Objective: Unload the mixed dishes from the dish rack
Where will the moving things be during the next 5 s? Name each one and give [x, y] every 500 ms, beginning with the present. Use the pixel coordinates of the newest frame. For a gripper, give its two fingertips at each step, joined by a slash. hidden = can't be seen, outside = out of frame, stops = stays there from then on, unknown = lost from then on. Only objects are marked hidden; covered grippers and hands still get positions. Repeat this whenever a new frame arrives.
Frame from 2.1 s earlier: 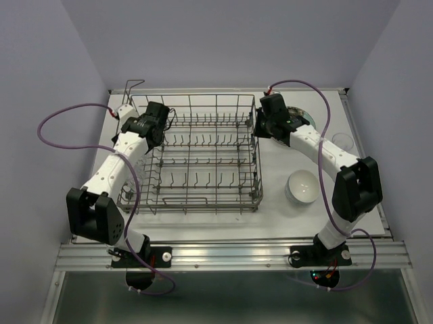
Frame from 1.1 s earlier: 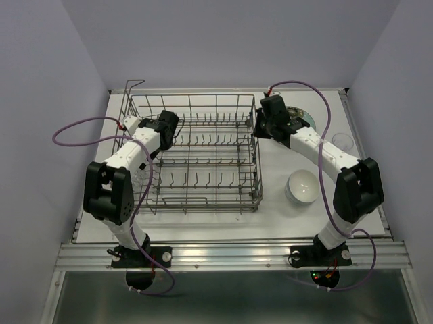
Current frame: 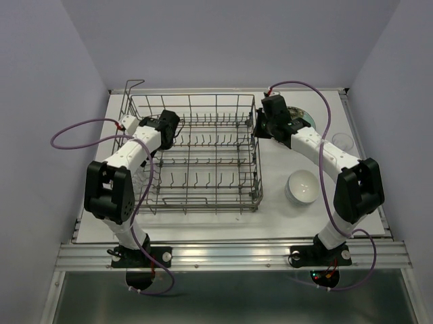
clear glass tumbler: hidden hidden hidden [200, 90] [211, 95] [222, 98] [289, 88] [322, 122] [320, 139] [317, 153] [317, 157]
robot's left gripper: [134, 161]/[144, 147] [140, 144]/[152, 128] [146, 120]/[161, 104] [181, 96]/[197, 85] [205, 106]/[218, 96] [206, 106]/[220, 93] [172, 113]/[190, 99] [159, 119]/[180, 104] [156, 123]/[177, 109] [150, 128]/[171, 114] [145, 133]/[167, 119]
robot's right gripper: [252, 133]/[253, 133] [252, 133]/[253, 133] [239, 128]/[259, 129] [234, 119]/[248, 111] [223, 118]/[227, 110] [221, 110]/[222, 110] [280, 98]/[281, 98] [315, 123]/[316, 123] [313, 144]/[314, 144] [312, 160]/[314, 160] [306, 157]/[323, 153]

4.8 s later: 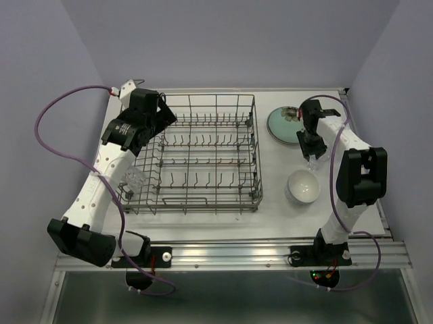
robot's left gripper: [147, 131]/[169, 117] [144, 135]/[166, 121] [135, 143]/[157, 128] [130, 161]/[152, 146] [129, 173]/[150, 158] [131, 183]/[148, 165] [131, 186]/[143, 167] [129, 186]/[139, 166] [129, 182]/[137, 165] [138, 139]/[144, 131] [151, 117]/[151, 117]
robot's right gripper: [309, 161]/[317, 159] [306, 138]/[331, 134] [265, 120]/[287, 119] [253, 132]/[263, 132] [254, 135]/[255, 135] [253, 135]/[254, 135] [252, 135]/[254, 135] [252, 135]/[253, 135] [252, 136]/[253, 136] [251, 135]/[253, 135] [243, 133]/[256, 132]

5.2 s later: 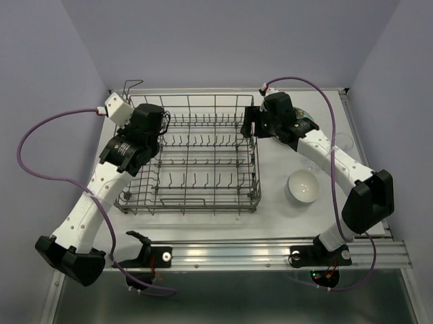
clear glass tumbler: hidden hidden hidden hidden hidden [178, 107] [239, 117] [245, 121] [274, 111] [275, 142] [277, 161]
robot's left gripper: [146, 126]/[146, 126] [136, 155]/[152, 141] [133, 158]/[145, 142] [135, 160]/[140, 142] [137, 151]/[137, 149] [170, 108]/[172, 107] [221, 121]/[223, 120] [228, 120]/[231, 120] [206, 119]/[233, 113] [153, 133]/[176, 120] [148, 137]/[170, 123]
robot's right gripper: [241, 131]/[259, 130] [243, 128]/[263, 126] [243, 129]/[263, 127] [243, 131]/[263, 128] [243, 131]/[264, 128] [235, 125]/[255, 119] [235, 111]/[256, 105] [244, 117]/[248, 117] [281, 111]/[283, 112] [283, 144]/[285, 144] [281, 159]/[290, 161]

